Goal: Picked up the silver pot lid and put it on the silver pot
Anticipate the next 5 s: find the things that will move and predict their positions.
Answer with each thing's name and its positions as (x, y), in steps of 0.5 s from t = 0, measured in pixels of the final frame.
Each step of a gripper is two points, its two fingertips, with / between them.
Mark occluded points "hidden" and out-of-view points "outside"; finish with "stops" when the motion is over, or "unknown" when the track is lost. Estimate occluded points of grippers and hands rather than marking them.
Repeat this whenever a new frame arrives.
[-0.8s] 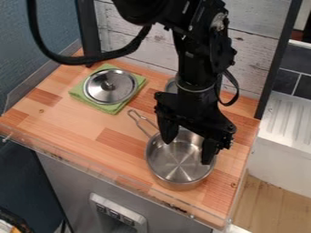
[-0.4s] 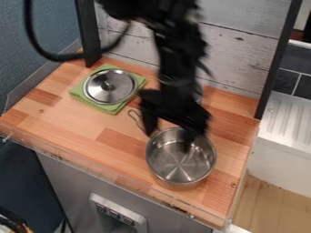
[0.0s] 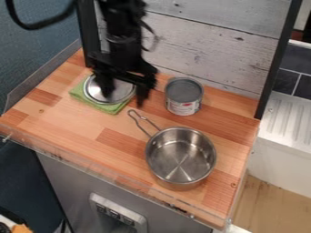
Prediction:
silver pot lid: (110, 87) (110, 87) (114, 83) (122, 73) (130, 63) (157, 81) (196, 118) (192, 137) (188, 155) (186, 155) (180, 156)
black robot gripper: (107, 97)/(139, 107) (98, 88)/(127, 96) (98, 80)/(122, 86) (110, 73)/(129, 78) (122, 66)/(135, 69) (150, 85)/(161, 88) (189, 121)/(201, 125) (184, 139)/(196, 144) (179, 157)/(191, 162) (177, 157)/(190, 162) (172, 158)/(184, 163)

